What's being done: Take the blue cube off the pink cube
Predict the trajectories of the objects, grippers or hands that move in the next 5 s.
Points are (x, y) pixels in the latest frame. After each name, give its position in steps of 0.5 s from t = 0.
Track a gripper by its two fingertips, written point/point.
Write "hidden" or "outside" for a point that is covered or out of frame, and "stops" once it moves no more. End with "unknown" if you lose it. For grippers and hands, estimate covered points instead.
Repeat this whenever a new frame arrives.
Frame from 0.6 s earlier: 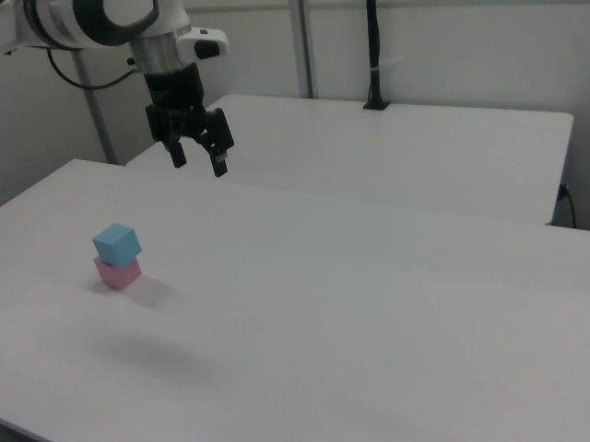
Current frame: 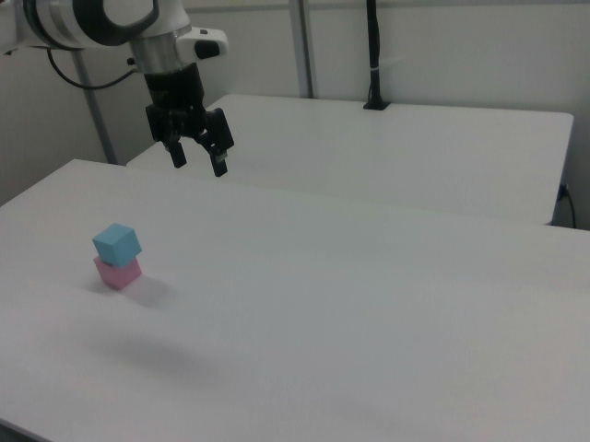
gripper: (221, 174)/(184, 167) (221, 174)/(184, 166) (220, 174)/(182, 166) (208, 176)/(170, 168) (175, 181)/(136, 176) (141, 194)/(106, 188) (125, 215)/(91, 209) (127, 231)/(97, 224) (132, 240)/(102, 234) (122, 245)/(104, 242) (115, 241)/(97, 239)

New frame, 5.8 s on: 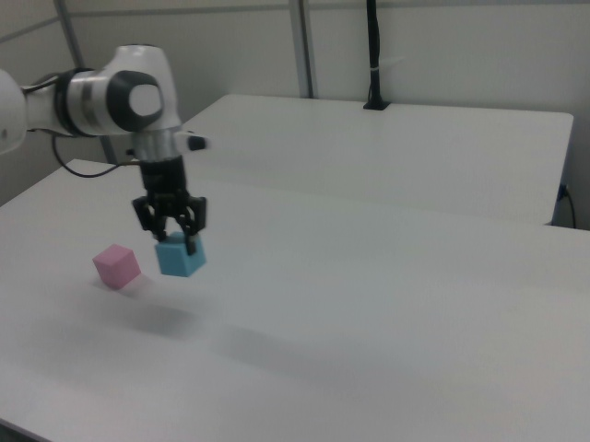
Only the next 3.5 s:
blue cube: (181, 254) (255, 285) (293, 305) (298, 317) (304, 328) stops
gripper: (191, 254)/(167, 253) (276, 285)/(249, 281) (311, 321)/(285, 316) (316, 326)/(290, 322) (325, 319)/(284, 310) (307, 264)/(267, 252) (249, 200)/(210, 183) unknown

